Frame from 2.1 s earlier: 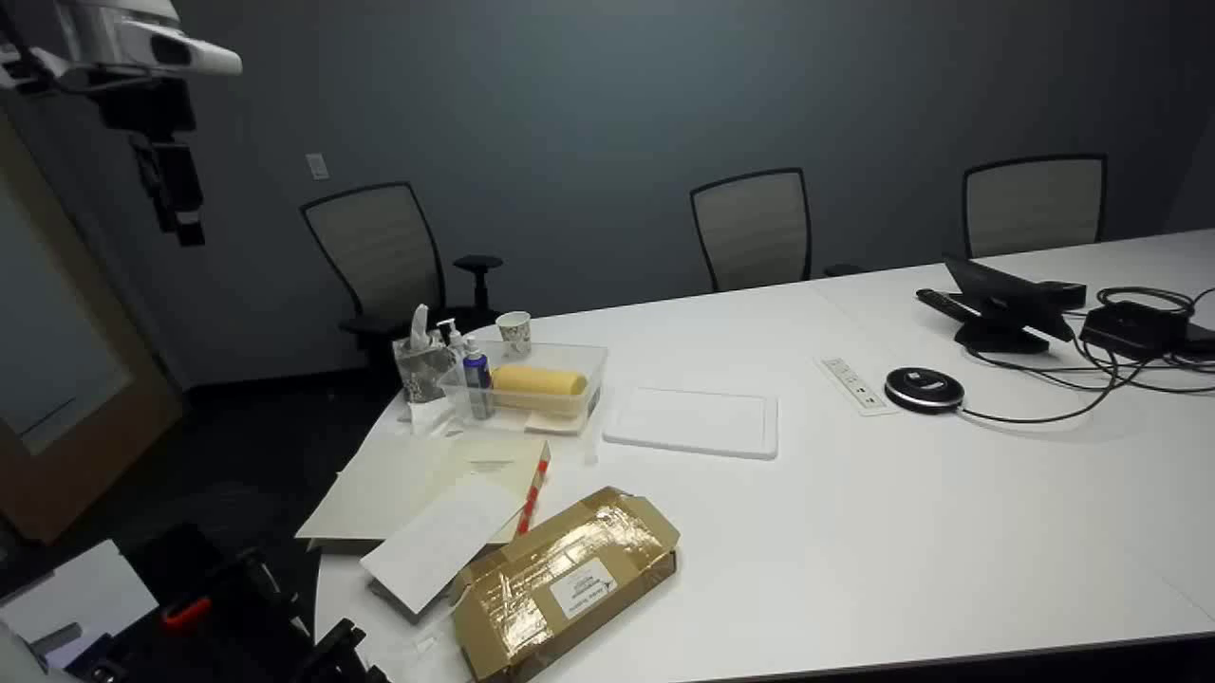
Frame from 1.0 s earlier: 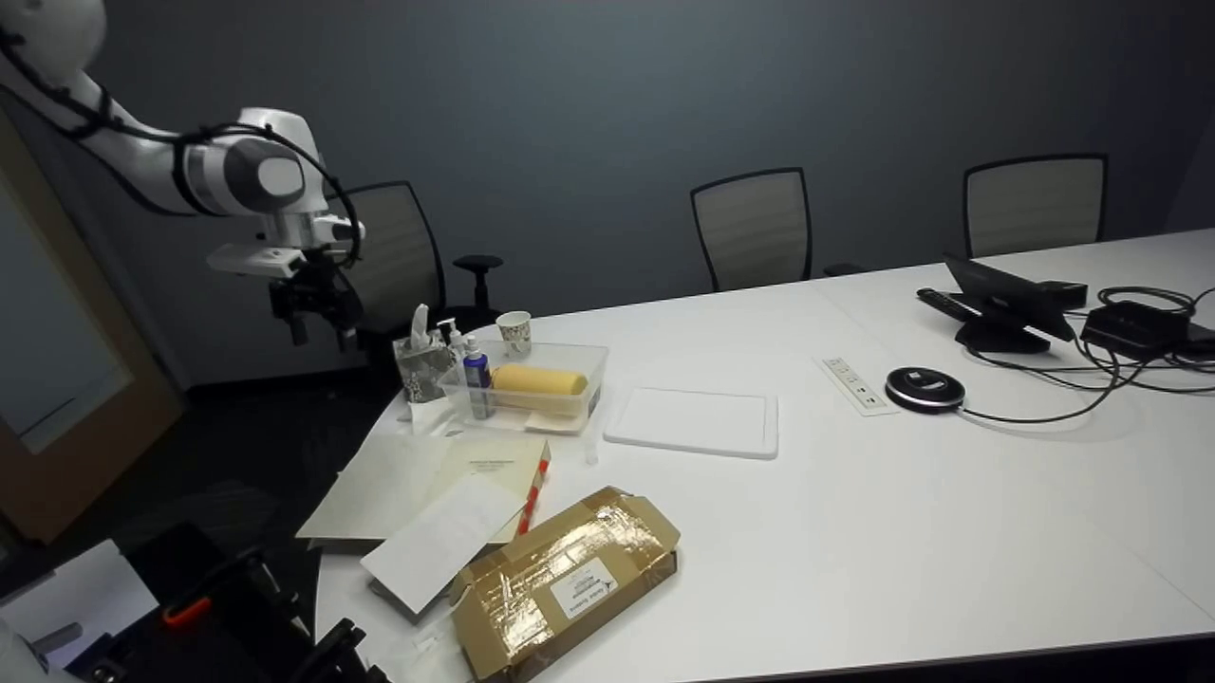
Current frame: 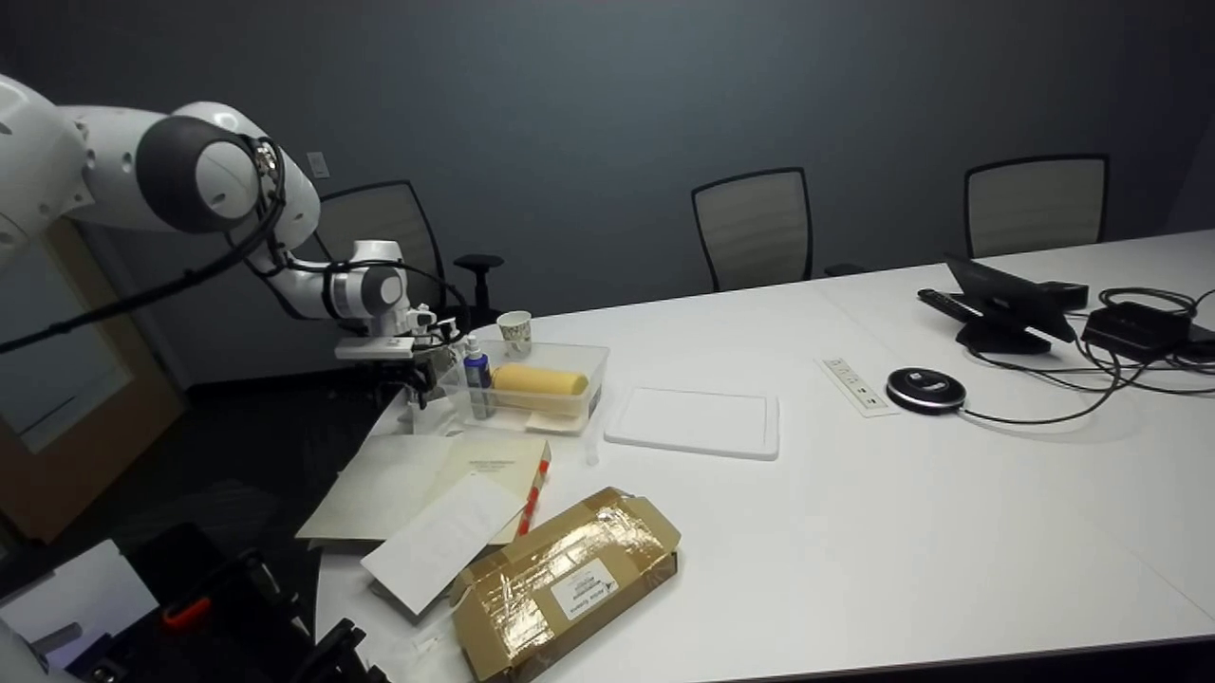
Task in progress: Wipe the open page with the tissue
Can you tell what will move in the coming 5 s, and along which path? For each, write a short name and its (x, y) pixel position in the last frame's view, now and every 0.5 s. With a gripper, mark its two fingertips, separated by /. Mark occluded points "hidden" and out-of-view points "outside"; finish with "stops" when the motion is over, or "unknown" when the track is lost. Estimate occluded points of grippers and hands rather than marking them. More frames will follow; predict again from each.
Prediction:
white tissue: (427, 417) (427, 417) (426, 417) (424, 416) (423, 416) (422, 417) (404, 412) (385, 376) (411, 357) stops
gripper: (423, 406)/(382, 407) (441, 394)/(401, 397) (423, 413)/(382, 416) (418, 430)/(377, 434) (411, 428)/(388, 431) (398, 431)/(398, 431) (394, 409)/(393, 409) (368, 361)/(367, 361) (399, 344)/(399, 344) (425, 329)/(424, 329) (405, 337)/(404, 336)

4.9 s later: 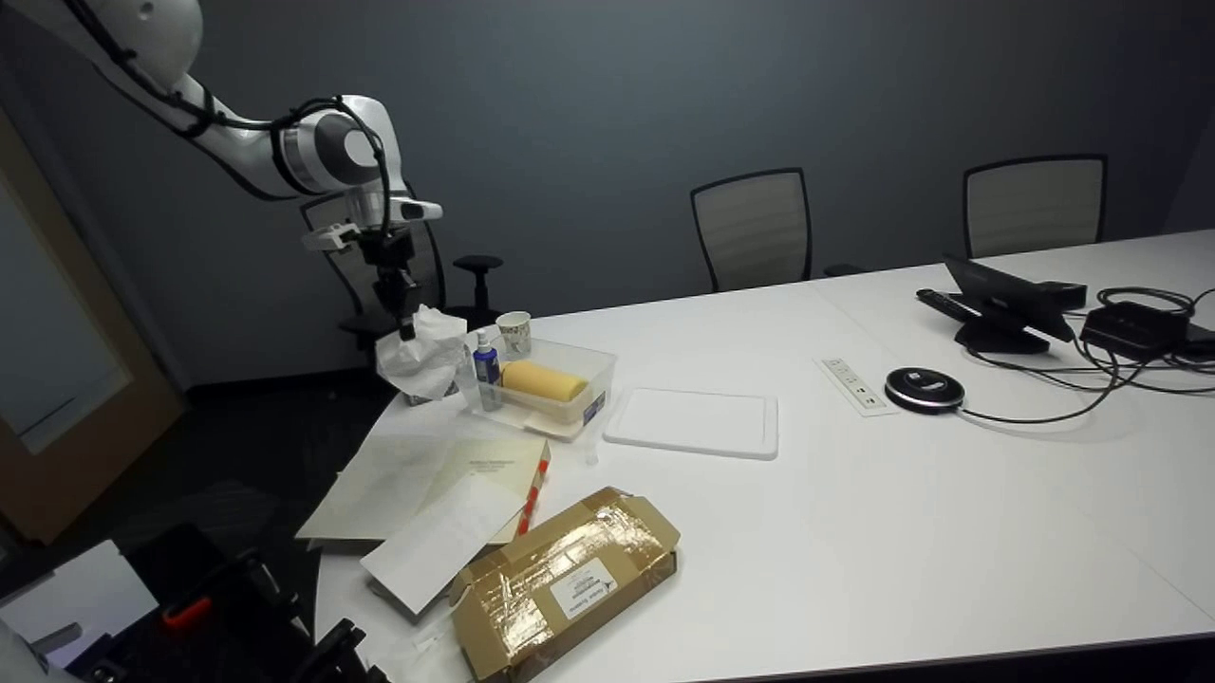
white tissue: (421, 355) (418, 359) (452, 402) (468, 444) (452, 469) (444, 484) (446, 489) (460, 487) (472, 477) (466, 471) (455, 466)
gripper: (410, 337)/(410, 337) (406, 343)/(406, 343) (443, 390)/(443, 390) (458, 426)/(457, 426) (447, 454)/(446, 454) (434, 468)/(433, 467) (438, 489)/(438, 489) (451, 489)/(451, 489) (468, 480)/(468, 480) (476, 469)/(476, 469) (460, 457)/(460, 457)

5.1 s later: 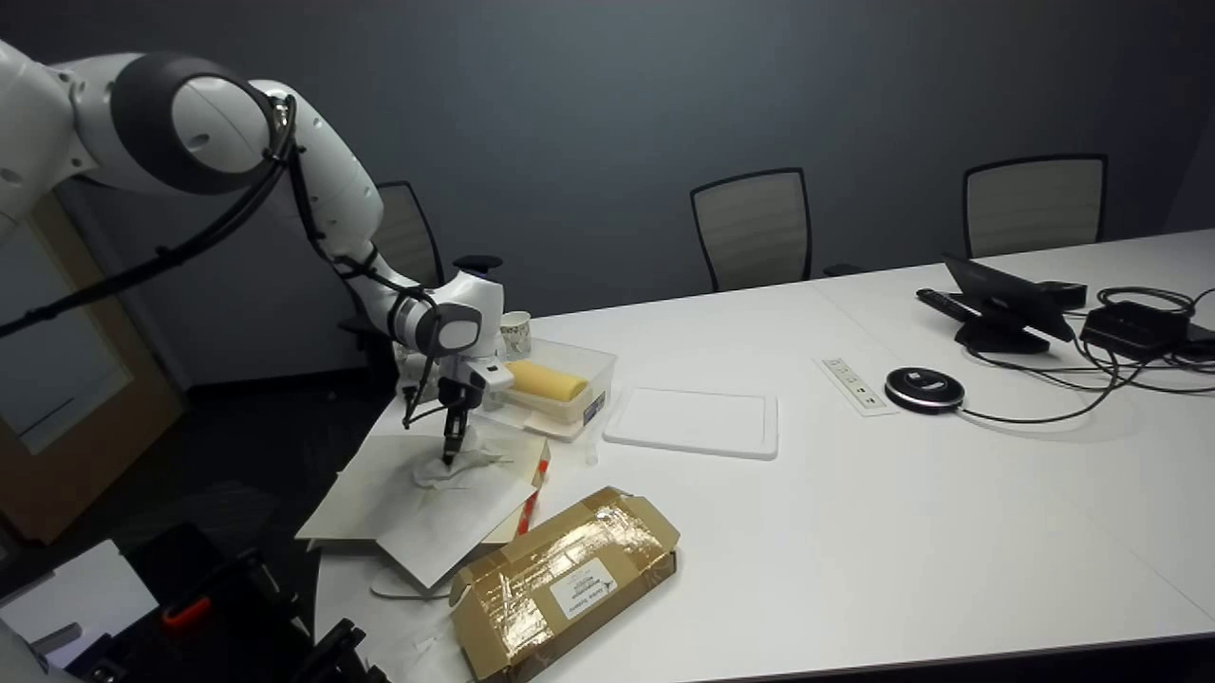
white tissue: (452, 465) (442, 490) (452, 505) (472, 502) (487, 485) (478, 468) (473, 462) (481, 463) (496, 456) (489, 444) (466, 425)
white paper envelope: (454, 520) (457, 530) (465, 550) (474, 554) stops
gripper: (451, 463)/(451, 462) (435, 490)/(435, 490) (445, 511)/(445, 511) (471, 508)/(471, 507) (486, 486)/(486, 486) (479, 458)/(479, 458) (451, 461)/(451, 460) (465, 469)/(465, 468) (488, 445)/(489, 445) (482, 433)/(483, 433) (462, 420)/(462, 420)

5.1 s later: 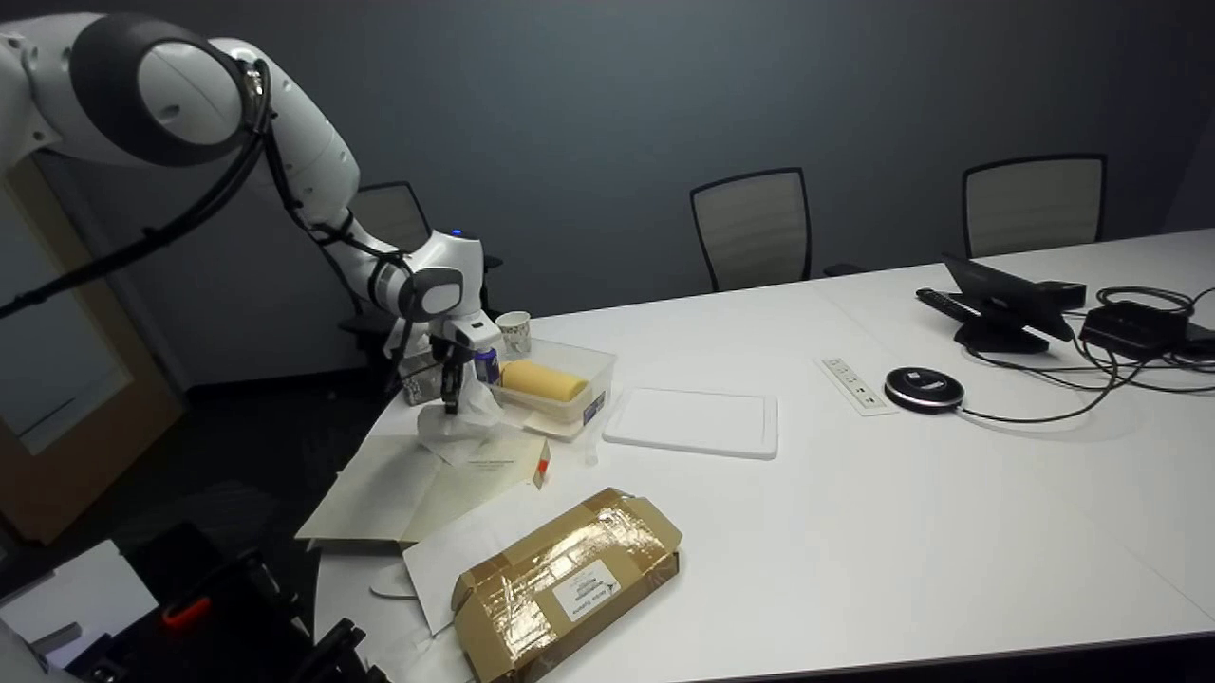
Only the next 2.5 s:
white tissue: (459, 419) (418, 386) (402, 400) (416, 412) stops
gripper: (454, 411)/(454, 410) (411, 369)/(411, 369) (396, 390)/(395, 390) (412, 404)/(406, 400) (425, 389)/(403, 378) (439, 356)/(411, 343)

